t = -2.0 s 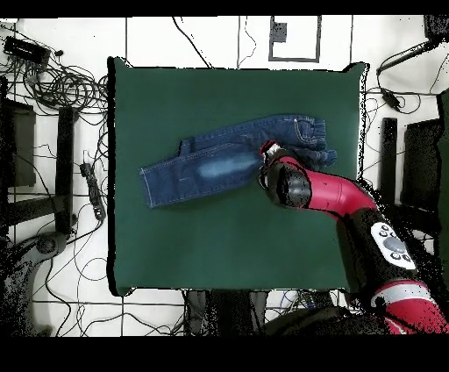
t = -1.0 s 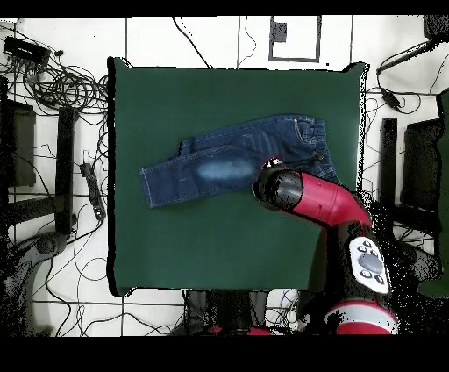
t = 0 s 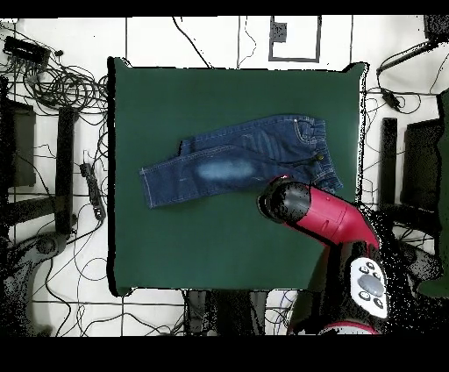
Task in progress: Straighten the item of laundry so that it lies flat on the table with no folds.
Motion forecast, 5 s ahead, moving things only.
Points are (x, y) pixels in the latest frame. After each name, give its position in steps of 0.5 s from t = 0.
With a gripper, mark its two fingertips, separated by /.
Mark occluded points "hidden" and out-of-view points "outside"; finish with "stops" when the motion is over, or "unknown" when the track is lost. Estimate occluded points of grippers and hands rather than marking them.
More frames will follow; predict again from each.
gripper: (287, 187)/(293, 200) (293, 173)/(299, 186) (298, 154)/(304, 168) (296, 126)/(302, 140) (278, 105)/(284, 120) (242, 104)/(249, 117) (219, 116)/(225, 130) (211, 132)/(215, 145) (211, 134)/(215, 147) (211, 138)/(215, 151) (209, 142)/(212, 155)

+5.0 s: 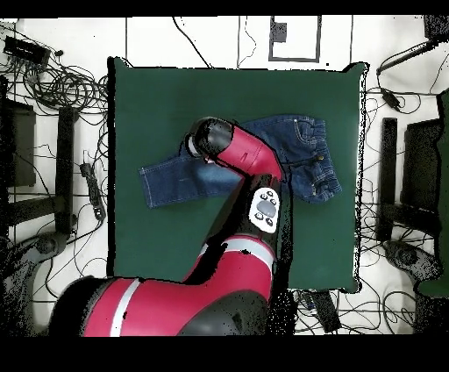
gripper: (209, 142)/(212, 155) (205, 140)/(208, 153) (205, 143)/(208, 156) (198, 151)/(200, 164) (199, 162)/(201, 175) (203, 162)/(204, 175) (202, 162)/(204, 175) (207, 168)/(208, 181) (217, 178)/(217, 191) (220, 186)/(220, 199) (216, 185)/(215, 198)

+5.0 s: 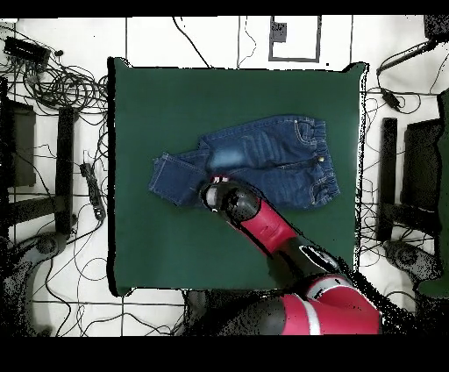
gripper: (213, 185)/(212, 198) (200, 196)/(201, 209) (200, 185)/(203, 199) (223, 170)/(225, 184) (240, 156)/(242, 170) (232, 131)/(236, 145) (224, 120)/(228, 133) (209, 128)/(214, 140) (192, 127)/(198, 139) (192, 127)/(197, 139) (188, 131)/(193, 143)

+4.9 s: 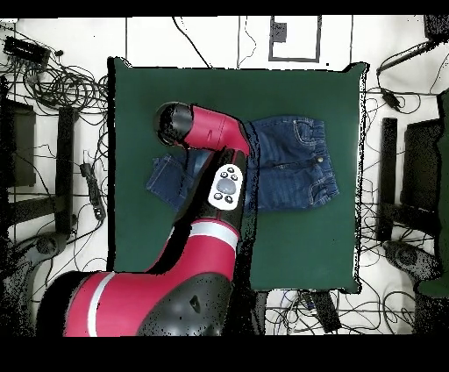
gripper: (190, 128)/(195, 141) (189, 134)/(193, 146) (186, 132)/(190, 145) (186, 124)/(190, 138) (184, 121)/(188, 136) (172, 124)/(176, 138) (166, 138)/(168, 151) (171, 146)/(173, 159) (172, 146)/(173, 158) (172, 146)/(173, 159) (182, 138)/(183, 151)

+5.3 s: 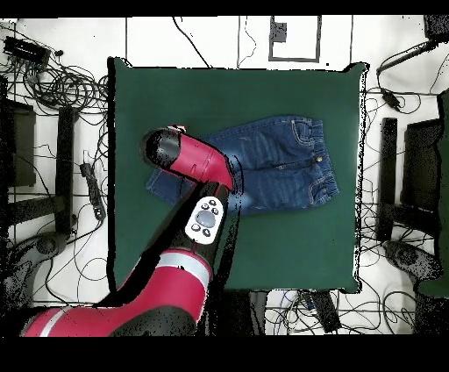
gripper: (184, 136)/(185, 150) (192, 138)/(191, 152) (196, 142)/(195, 155) (181, 147)/(181, 161) (179, 148)/(179, 161) (178, 148)/(178, 161) (166, 155)/(167, 168) (158, 161)/(160, 174) (162, 163)/(163, 176) (162, 168)/(163, 181) (160, 176)/(161, 189)

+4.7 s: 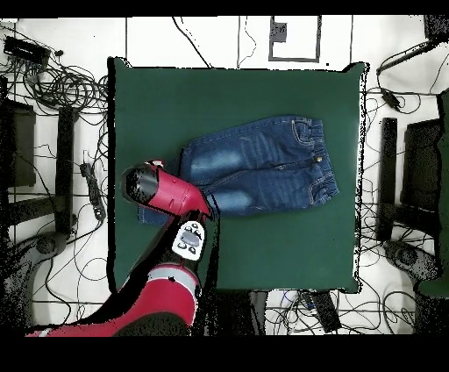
gripper: (161, 170)/(162, 182) (160, 178)/(161, 191) (157, 182)/(158, 195) (158, 180)/(159, 193) (159, 179)/(160, 192) (159, 177)/(160, 190) (159, 176)/(161, 188) (158, 175)/(160, 188) (157, 173)/(160, 185) (156, 169)/(159, 182) (152, 158)/(152, 171)

